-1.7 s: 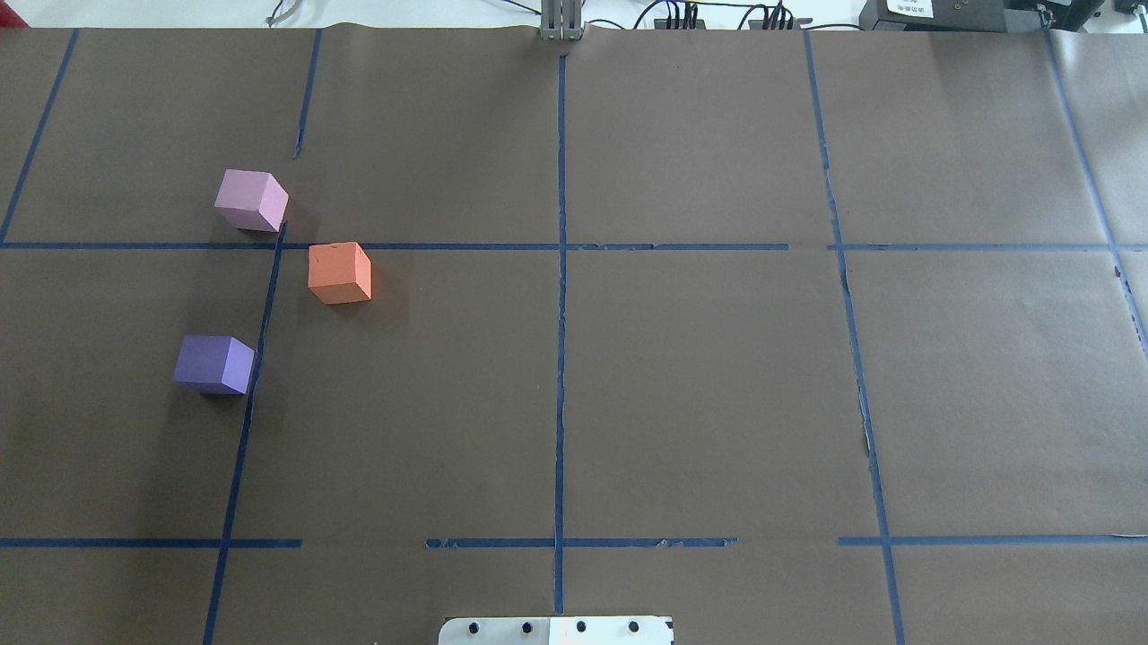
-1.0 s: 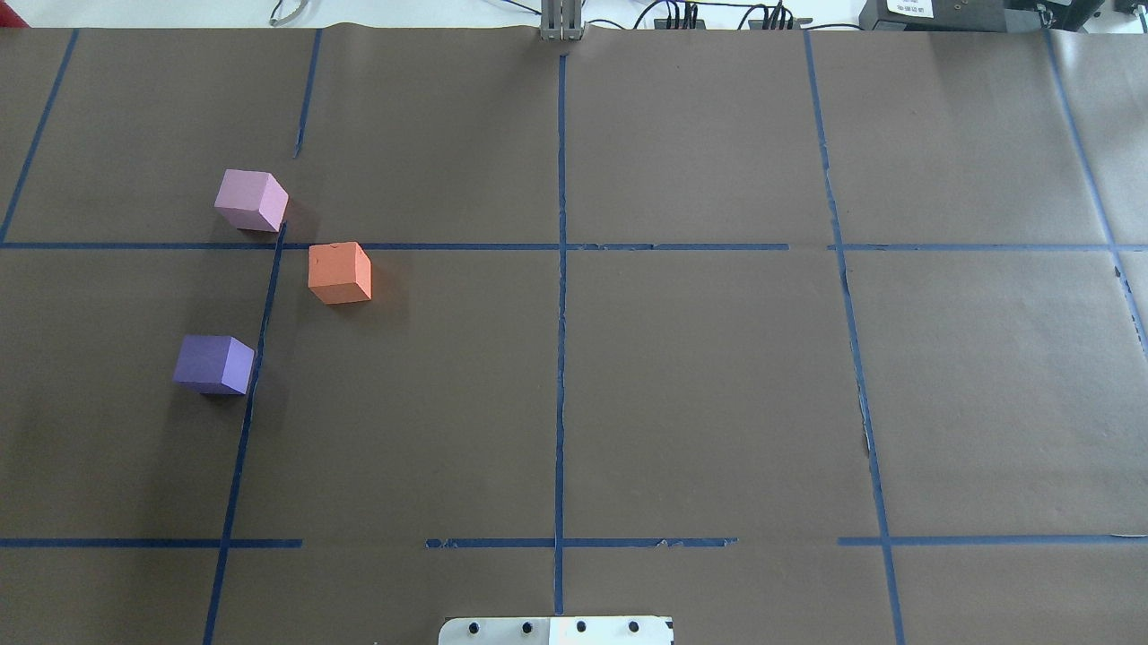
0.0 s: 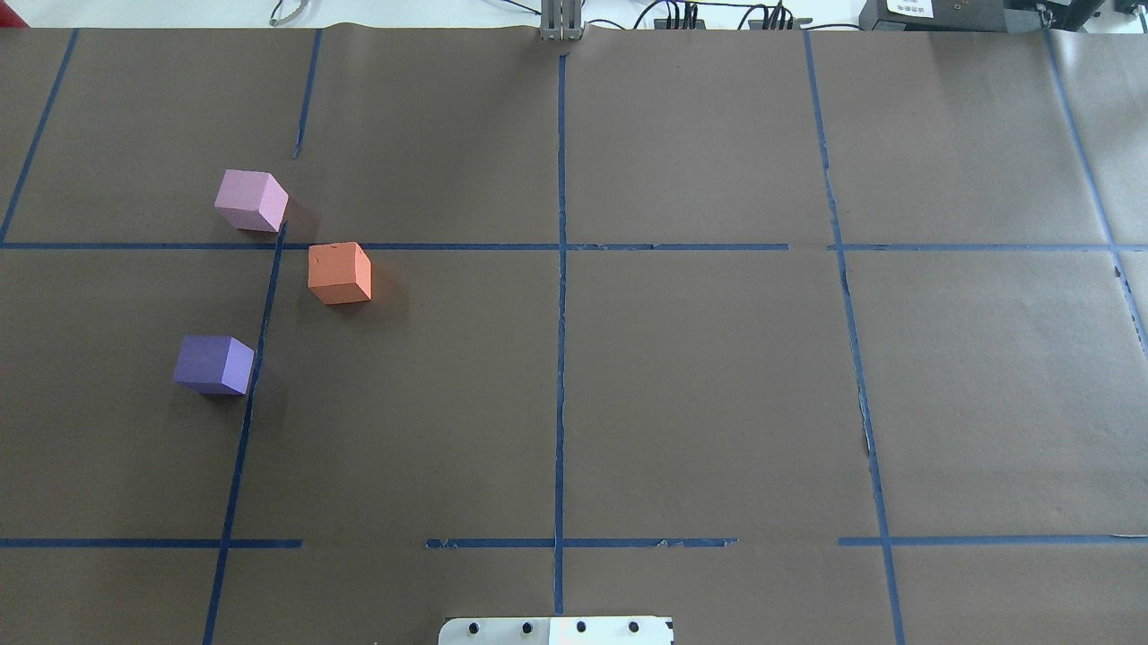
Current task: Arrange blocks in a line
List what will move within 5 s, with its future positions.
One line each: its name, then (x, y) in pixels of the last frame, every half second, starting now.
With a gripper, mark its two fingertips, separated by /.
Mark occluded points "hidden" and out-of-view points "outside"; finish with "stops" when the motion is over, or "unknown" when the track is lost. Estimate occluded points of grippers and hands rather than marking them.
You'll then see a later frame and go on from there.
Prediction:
robot's left gripper: outside (42, 177)/(115, 178) (177, 192)/(255, 198) (244, 236)/(315, 241) (275, 270)/(342, 272) (284, 281)/(349, 279) (290, 280)/(355, 275) (297, 278)/(361, 272) (301, 276)/(364, 270) (308, 275)/(370, 270) (317, 277)/(366, 273)

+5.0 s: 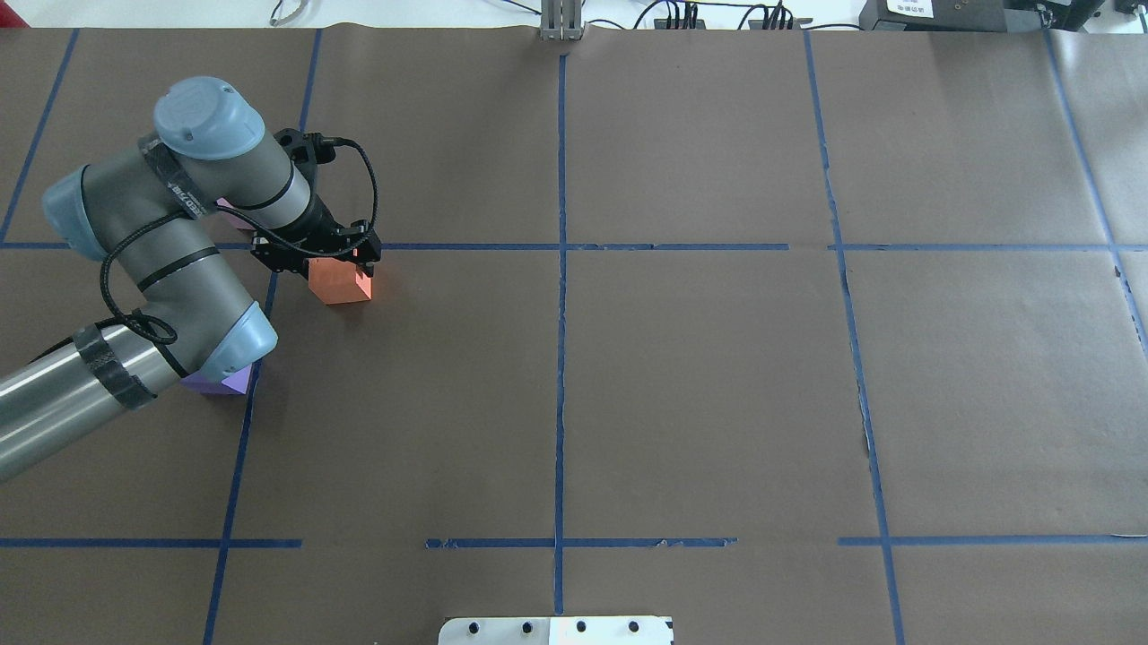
orange block: (339, 272) (312, 239) (283, 208) (242, 203) (186, 208) (181, 213) (186, 222) (191, 231) (203, 248) (210, 260) (209, 266)
robot's left gripper: (319, 277)/(365, 273) (317, 256)/(356, 253) (263, 206)/(307, 205) (218, 194)/(264, 199) (165, 200)/(210, 207) (161, 212)/(203, 216) (166, 219)/(206, 222) (175, 232)/(214, 235) (183, 245)/(221, 248) (193, 257)/(231, 259) (187, 266)/(224, 268)

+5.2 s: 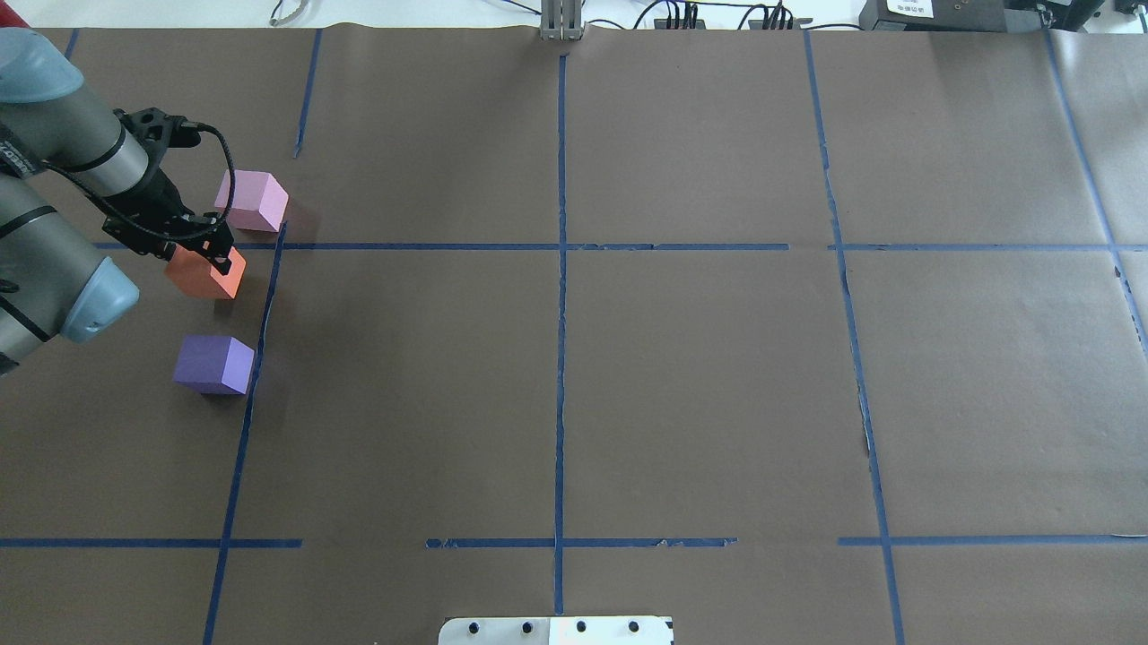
orange block: (204, 271) (215, 277) (226, 287) stops
robot's left gripper: (187, 268)/(224, 270) (200, 277)/(236, 279) (208, 285)/(245, 287) (195, 282)/(255, 286) (199, 267)/(260, 271) (115, 183)/(182, 190) outside outside outside outside outside

